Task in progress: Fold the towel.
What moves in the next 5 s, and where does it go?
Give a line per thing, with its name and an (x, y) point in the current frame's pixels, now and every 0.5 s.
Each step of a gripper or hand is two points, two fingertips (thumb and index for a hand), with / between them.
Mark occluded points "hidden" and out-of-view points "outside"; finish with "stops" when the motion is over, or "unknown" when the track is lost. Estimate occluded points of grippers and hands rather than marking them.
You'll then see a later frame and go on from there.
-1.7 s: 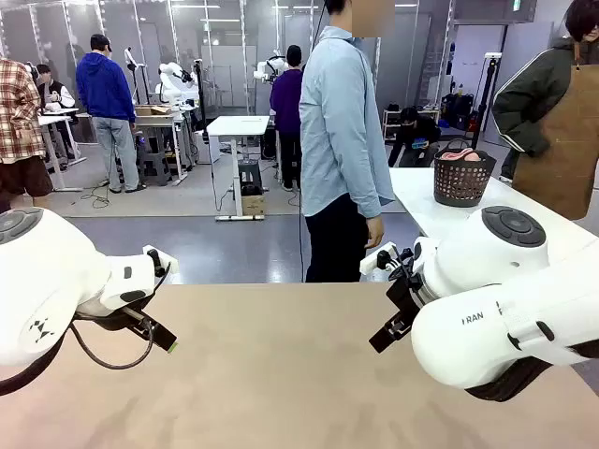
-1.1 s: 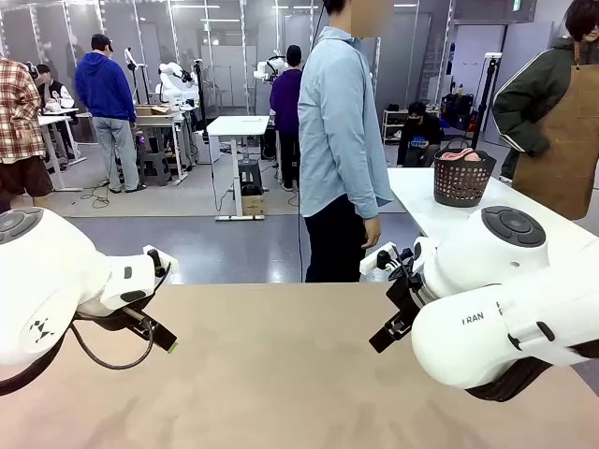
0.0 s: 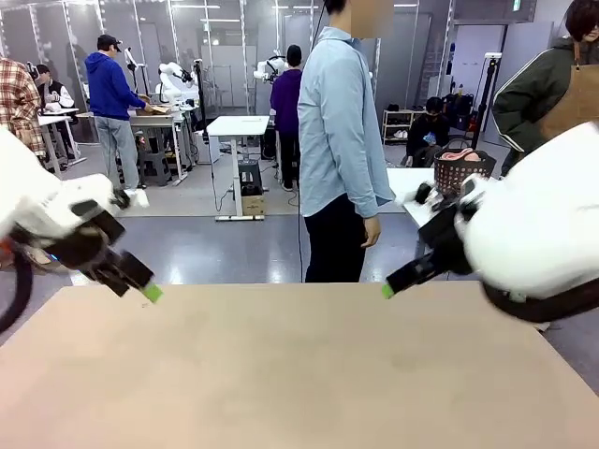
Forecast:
hand on the left: (375, 241)/(363, 247) (375, 241)/(363, 247) (375, 241)/(363, 247) (375, 241)/(363, 247) (375, 241)/(363, 247) (375, 241)/(363, 247) (375, 241)/(363, 247) (376, 241)/(364, 247) (377, 241)/(364, 247) (377, 241)/(364, 247) (416, 202)/(413, 211)
robot's left gripper: (160, 303)/(131, 295) (93, 236)/(70, 260) outside outside stops
robot's right gripper: (418, 283)/(384, 297) (479, 228)/(457, 215) outside outside stops

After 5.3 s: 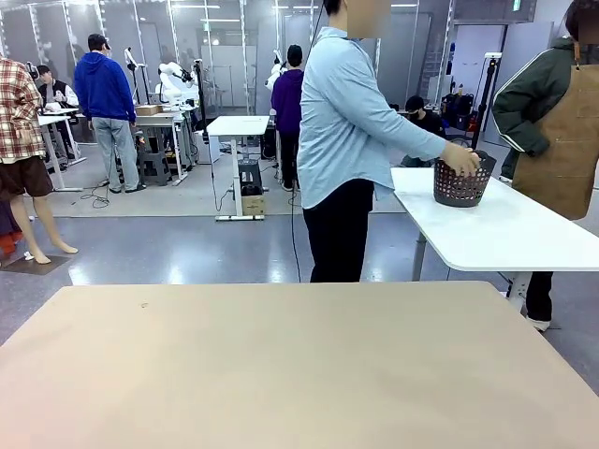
black perforated basket: (462, 177) (442, 175) (395, 199) (367, 220) (404, 259) (430, 280) (430, 285) stops
pink towel: (461, 168) (438, 168) (395, 191) (365, 209) (401, 247) (428, 269) (429, 257) (432, 208) (234, 210) (255, 331) (264, 325)
hand on the left: (471, 151)/(480, 162) (426, 166)/(434, 183) (365, 186)/(373, 201) (327, 189)/(329, 212) (359, 205)/(361, 222) (399, 222)/(402, 233) (421, 237)/(420, 254) (409, 197)/(414, 209) (220, 166)/(211, 178) (263, 289)/(258, 327) (271, 277)/(267, 301)
hand on the right: outside (413, 155)/(418, 161) (382, 173)/(389, 172) (369, 182)/(380, 182) (420, 213)/(433, 212) (451, 234)/(466, 230) (451, 242)/(467, 233) outside (455, 245)/(471, 232) (431, 186)/(440, 186) (302, 249)/(307, 262)

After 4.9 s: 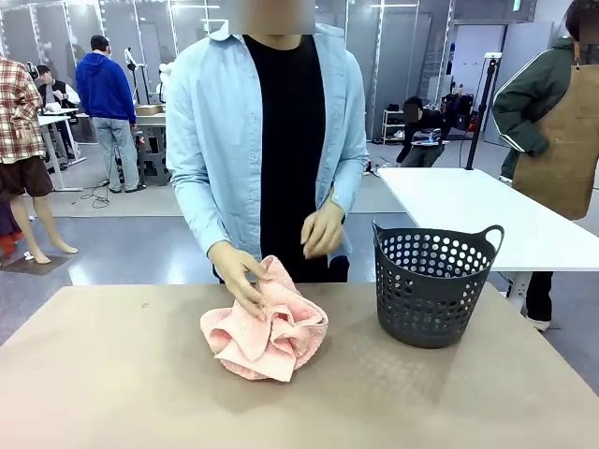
pink towel: (265, 325) (262, 326) (263, 320) (275, 313) (281, 303) (280, 291) (285, 300) (283, 291) (275, 267) (273, 256) (278, 266)
hand on the left: (269, 277)/(265, 303) (282, 280)/(274, 291) (248, 236)/(243, 247) (274, 226)/(270, 237) (288, 217)/(288, 225) (284, 202)/(291, 208) (268, 203)/(280, 233) (228, 238)/(237, 256) (183, 203)/(193, 217) (152, 174)/(165, 191) (151, 187)/(165, 204)
hand on the right: (303, 241)/(307, 255) (298, 280)/(306, 289) (318, 273)/(321, 286) (301, 246)/(306, 261) (302, 217)/(304, 234) (320, 191)/(314, 210) (291, 184)/(275, 196) (320, 175)/(311, 186) (349, 172)/(344, 186) (378, 168)/(372, 185) (386, 178)/(383, 196)

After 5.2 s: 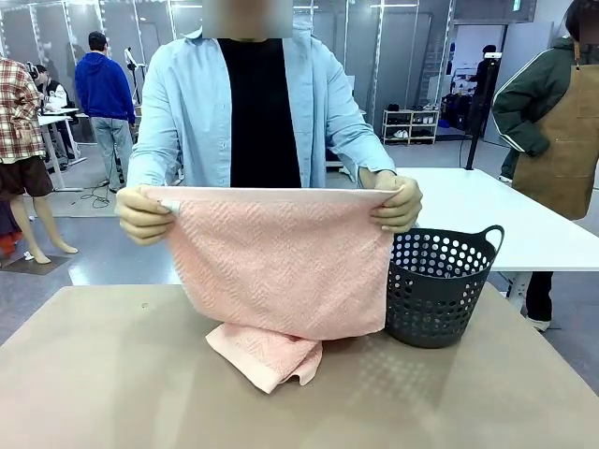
pink towel: (279, 271) (276, 283) (281, 283) (281, 280) (282, 278) (282, 276) (282, 274) (283, 272) stops
hand on the left: (154, 194)/(170, 210) (150, 208)/(165, 226) (153, 203)/(164, 221) (154, 199)/(163, 217) (156, 195)/(165, 212) (156, 192)/(163, 209) (156, 189)/(161, 206) (155, 186)/(160, 202) (155, 183)/(160, 199) stops
hand on the right: (384, 187)/(383, 205) (387, 202)/(379, 221) (393, 204)/(389, 223) (396, 202)/(392, 220) (398, 197)/(395, 216) (399, 194)/(398, 211) (400, 190)/(400, 207) (402, 187)/(403, 203) (402, 184)/(403, 200) stops
robot's left gripper: outside outside outside (12, 181)/outside (7, 182)/outside (48, 169)/(50, 140) (134, 166)/(160, 131) (142, 172)/(163, 139) (145, 173)/(161, 140) (151, 177)/(168, 144) (178, 202)/(195, 172)
robot's right gripper: outside outside outside outside outside outside/(583, 129) (491, 60)/(502, 90) (432, 78)/(443, 107) (408, 110)/(415, 137) (404, 107)/(411, 134) (372, 143)/(378, 165)

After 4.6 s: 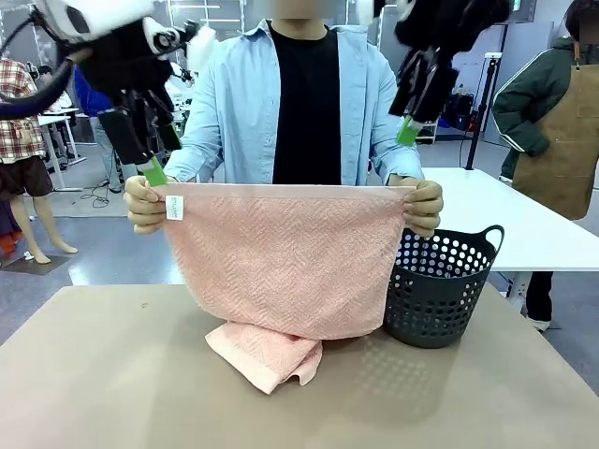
hand on the left: (154, 183)/(159, 198) (154, 180)/(160, 195) (154, 177)/(162, 192) (154, 175)/(161, 190) (151, 173)/(158, 187) (149, 176)/(152, 190) (148, 180)/(145, 194) (146, 184)/(138, 198) (165, 236)/(158, 251) (198, 274)/(190, 287) (231, 311)/(223, 324)
hand on the right: (402, 183)/(403, 199) (401, 180)/(402, 195) (399, 177)/(401, 192) (398, 175)/(399, 190) (396, 174)/(395, 189) (395, 173)/(398, 188) (394, 172)/(402, 187) (393, 171)/(407, 186) outside outside outside
robot's left gripper: (160, 183)/(177, 150) (179, 204)/(195, 174) (185, 214)/(198, 186) (193, 223)/(205, 197) (200, 218)/(202, 212) (199, 216)/(201, 211) stops
robot's right gripper: (395, 117)/(402, 143) (367, 148)/(373, 169) (348, 181)/(355, 199) (355, 197)/(365, 213) (357, 213)/(358, 216) (356, 215)/(359, 220) (357, 216)/(357, 217) stops

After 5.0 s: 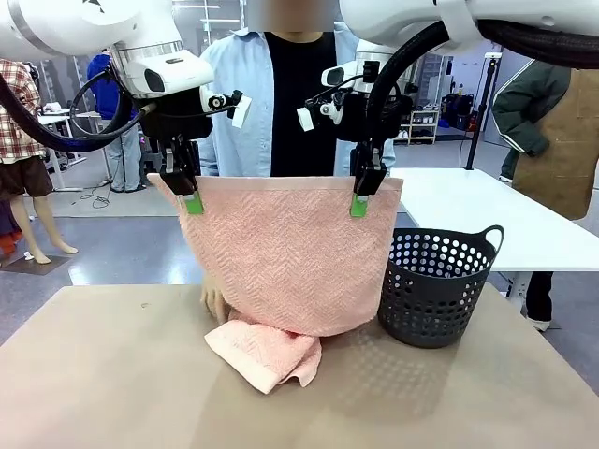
pink towel: (284, 262) (276, 260) (269, 257) (272, 281) (273, 291) (273, 291) (273, 289) stops
hand on the left: (231, 311)/(223, 324) outside outside outside outside outside outside (154, 172)/(147, 185) (150, 177)/(156, 191) (152, 175)/(162, 195) (155, 174)/(164, 193)
hand on the right: outside outside outside outside outside outside outside (389, 176)/(394, 189) (389, 179)/(382, 194) stops

